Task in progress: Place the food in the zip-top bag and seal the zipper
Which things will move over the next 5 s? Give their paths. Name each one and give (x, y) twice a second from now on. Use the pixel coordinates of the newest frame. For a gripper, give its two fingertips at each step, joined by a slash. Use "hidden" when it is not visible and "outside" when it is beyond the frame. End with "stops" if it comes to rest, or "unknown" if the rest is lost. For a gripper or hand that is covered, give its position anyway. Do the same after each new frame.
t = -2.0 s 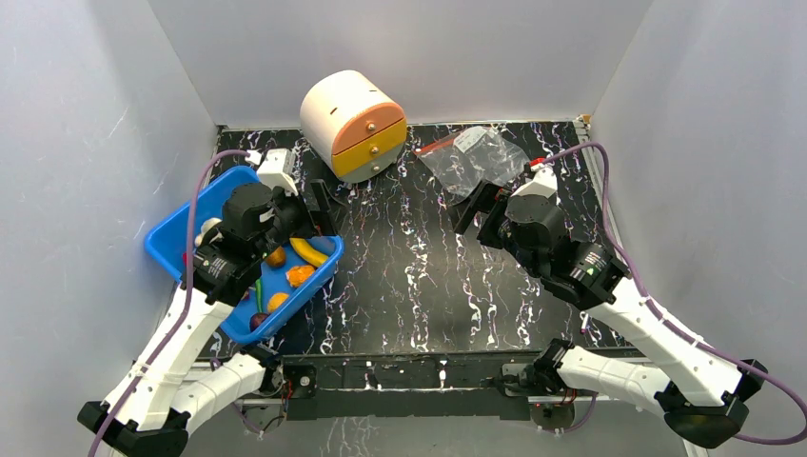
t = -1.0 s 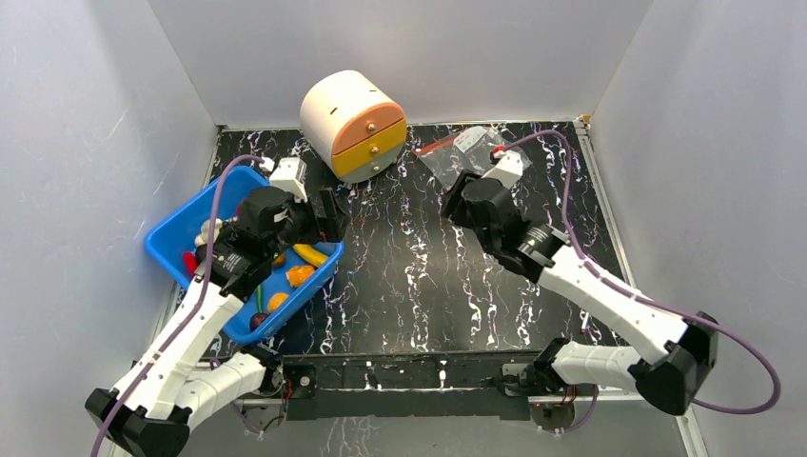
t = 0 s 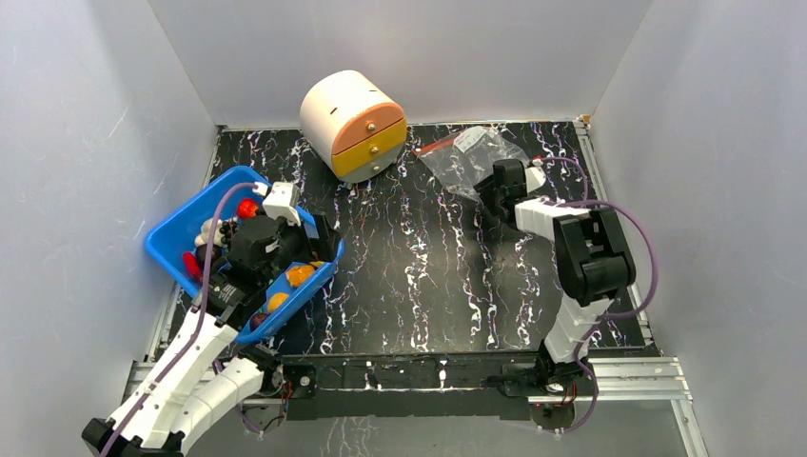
clear zip-top bag with orange zipper: (473, 159) (471, 162) (465, 169) (464, 187) (454, 212) (440, 232) (444, 228) (449, 246) (459, 252) (452, 217) (426, 209)
robot's left gripper: (305, 228)/(340, 232) (302, 226)/(338, 231) (302, 227)/(337, 231) (309, 219)/(343, 223) (357, 219)/(376, 239) (390, 228)/(399, 260) (403, 249)/(405, 261) (396, 259)/(396, 259) (408, 235)/(408, 235) (411, 220)/(411, 220) (412, 212)/(412, 212)
robot's right gripper: (479, 187)/(485, 197) (475, 191)/(478, 196) (472, 196)/(472, 196) (483, 199)/(483, 199) (481, 236)/(481, 236) (465, 236)/(465, 236) (462, 236)/(462, 236) (467, 221)/(467, 221) (480, 206)/(488, 211) (494, 182)/(506, 183) (492, 187)/(505, 187)

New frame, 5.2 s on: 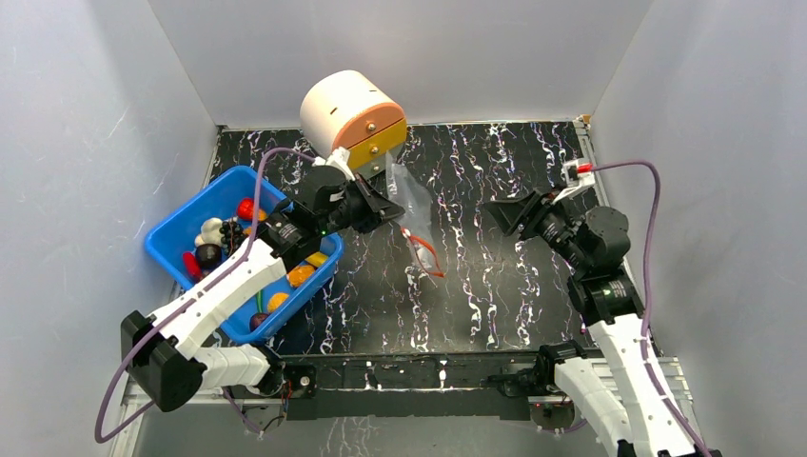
clear zip-top bag with orange zipper: (412, 213) (404, 209) (399, 209) (399, 217) (401, 223) (417, 224) (438, 232) (431, 237) (424, 238) (418, 238) (418, 232)
robot's left gripper: (404, 210)/(404, 210) (394, 204)/(394, 204) (391, 204)/(391, 204) (390, 208)/(390, 208) (377, 219)/(393, 205) (356, 204)/(384, 206) (389, 220)/(409, 229) (394, 232)/(414, 240) (405, 224)/(424, 232) (407, 232)/(415, 235) (390, 229)/(391, 229)
robot's right gripper: (485, 202)/(498, 199) (438, 245)/(450, 234) (427, 251)/(438, 240) (422, 248)/(426, 244) (431, 241)/(431, 241) (441, 227)/(441, 227) (436, 229)/(436, 229) (425, 231)/(425, 231) (422, 232)/(422, 232) (425, 235)/(425, 235) (453, 229)/(453, 229)

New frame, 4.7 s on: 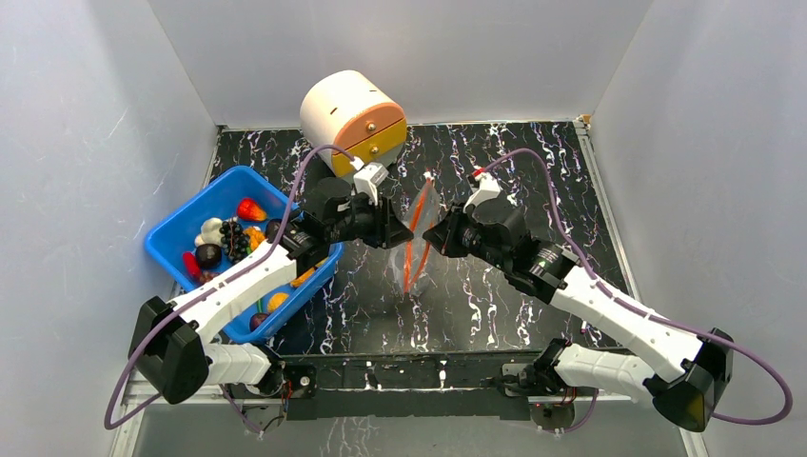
clear zip-top bag with orange zipper: (415, 237) (421, 228) (428, 228) (456, 232) (459, 231) (460, 232) (458, 237) (454, 243) (442, 248) (423, 252) (420, 246)
round brownish-orange toy fruit: hidden hidden hidden hidden (275, 256) (275, 256) (274, 255) (265, 245) (289, 228) (354, 201) (380, 214)
robot's left gripper: (407, 232)/(413, 235) (389, 228)/(390, 229) (383, 227)/(403, 232) (350, 223)/(377, 225) (290, 224)/(312, 218) (258, 255)/(279, 241) (267, 266)/(286, 249) (271, 265)/(283, 254) (263, 238)/(276, 228) (310, 216)/(320, 209) (372, 218)/(376, 218)
robot's right gripper: (425, 235)/(425, 235) (454, 229)/(454, 229) (450, 228)/(450, 228) (456, 229)/(456, 229) (458, 229)/(458, 229) (459, 229)/(459, 229) (460, 231)/(460, 231) (462, 233)/(462, 233) (454, 239)/(454, 239) (431, 247)/(431, 247) (414, 240)/(414, 240)

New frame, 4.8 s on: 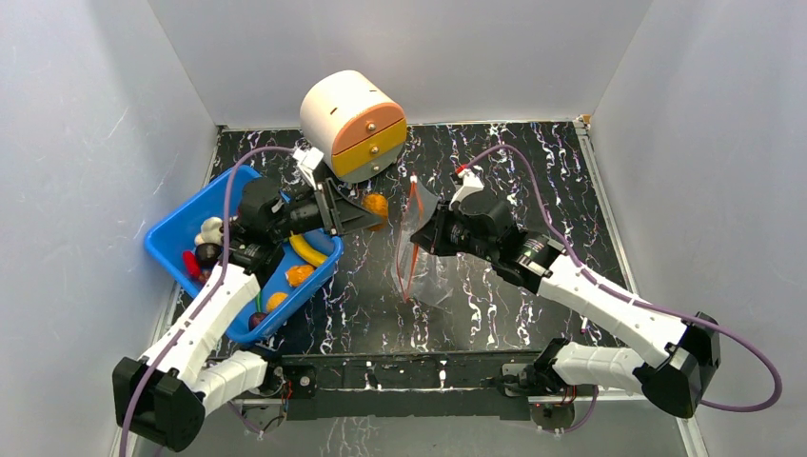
clear zip-top bag with orange zipper: (422, 246) (417, 246) (414, 244) (421, 238) (416, 239) (401, 245) (405, 244) (410, 248) (417, 242) (422, 235) (429, 233)
round brownish-orange toy fruit: (375, 207) (388, 224) (396, 234) (393, 225) (397, 216) (392, 223) (389, 232) (382, 242) (404, 262) (424, 274) (427, 269)
robot's left gripper: (378, 220)/(381, 220) (406, 242)/(410, 245) (390, 250)/(399, 253) (395, 227)/(402, 230) (395, 230)/(402, 231) (394, 237)/(402, 237) (379, 246)/(390, 247) (372, 249)/(390, 249) (366, 230)/(386, 230) (327, 225)/(342, 223) (281, 237)/(295, 230)
robot's right gripper: (413, 238)/(413, 238) (408, 235)/(408, 235) (410, 235)/(410, 235) (430, 225)/(430, 225) (405, 238)/(405, 238) (395, 236)/(395, 236) (395, 236)/(395, 236) (393, 238)/(393, 238) (401, 236)/(401, 236) (425, 228)/(425, 228) (435, 228)/(435, 228)

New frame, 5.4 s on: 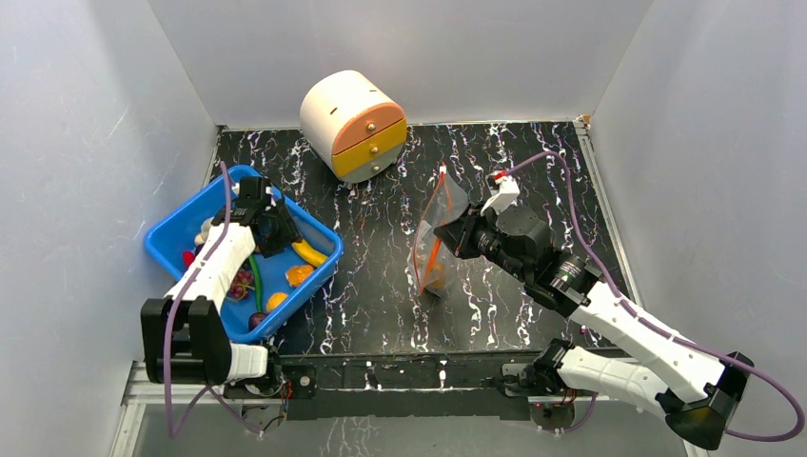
clear zip-top bag with orange zipper: (438, 235) (437, 235) (436, 234) (436, 237) (425, 242) (419, 243) (415, 244) (412, 246) (409, 249) stops
round brownish-orange toy fruit: (435, 274) (432, 274) (432, 273) (432, 274) (430, 277) (427, 278) (424, 281) (423, 286) (430, 292) stops
yellow toy banana: (305, 247) (303, 248) (292, 253) (284, 244) (296, 218) (332, 208) (387, 237) (392, 240) (385, 246) (400, 259) (420, 272)
robot's left gripper: (286, 249)/(300, 242) (291, 252)/(307, 243) (294, 258)/(304, 253) (281, 248)/(292, 243) (268, 225)/(278, 220) (298, 188)/(306, 185) (359, 212)/(363, 211) (399, 230)/(404, 231) (392, 231)/(398, 233) (384, 236)/(392, 238) (382, 240)/(395, 243)
robot's right gripper: (436, 230)/(436, 230) (436, 230)/(436, 230) (436, 230)/(436, 230) (435, 230)/(435, 230) (431, 235)/(431, 235) (423, 239)/(423, 239) (406, 236)/(406, 236) (400, 236)/(400, 236) stops

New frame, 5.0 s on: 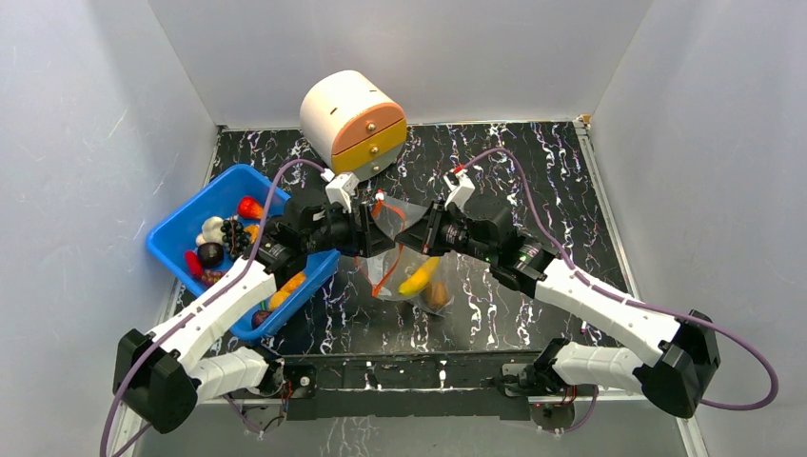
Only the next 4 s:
clear zip-top bag with orange zipper: (407, 255) (403, 249) (409, 247) (416, 247) stops
robot's left gripper: (380, 241)/(395, 244) (367, 221)/(385, 226) (316, 202)/(336, 201) (270, 217)/(292, 208) (265, 232)/(282, 220) (271, 238)/(288, 225) (269, 233)/(287, 220) (272, 235)/(290, 223) (274, 237)/(291, 225)
robot's right gripper: (397, 237)/(397, 237) (407, 232)/(407, 232) (418, 232)/(418, 232) (425, 235)/(425, 235) stops

